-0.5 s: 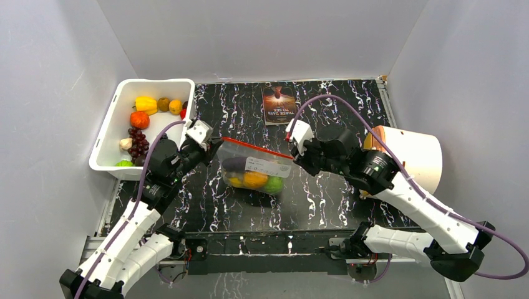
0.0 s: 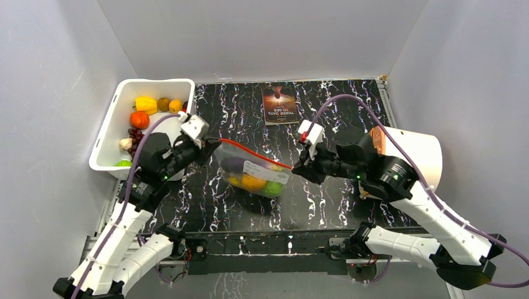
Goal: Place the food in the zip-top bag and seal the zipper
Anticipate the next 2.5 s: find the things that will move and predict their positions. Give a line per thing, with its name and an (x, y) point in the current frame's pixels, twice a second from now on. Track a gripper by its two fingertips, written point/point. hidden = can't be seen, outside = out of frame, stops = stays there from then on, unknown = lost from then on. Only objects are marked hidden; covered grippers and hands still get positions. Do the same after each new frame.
clear zip-top bag with red zipper: (253, 168) (254, 183) (262, 174) (267, 169) stops
orange toy fruit: (254, 180) (257, 194) (264, 178) (268, 168) stops
green toy fruit: (272, 187) (276, 199) (280, 188) (282, 182) stops
yellow toy pear: (235, 179) (236, 203) (240, 190) (242, 182) stops
grey toy fish: (243, 173) (246, 197) (258, 191) (264, 187) stops
robot's left gripper: (221, 140)/(221, 140) (230, 158)/(230, 158) (222, 138)/(236, 143) (214, 134)/(235, 140) (208, 134)/(230, 136) (202, 123)/(225, 127)
robot's right gripper: (292, 169)/(293, 168) (287, 169)/(287, 169) (293, 147)/(294, 147) (297, 145)/(307, 141) (296, 137)/(318, 129) (301, 129)/(325, 125)

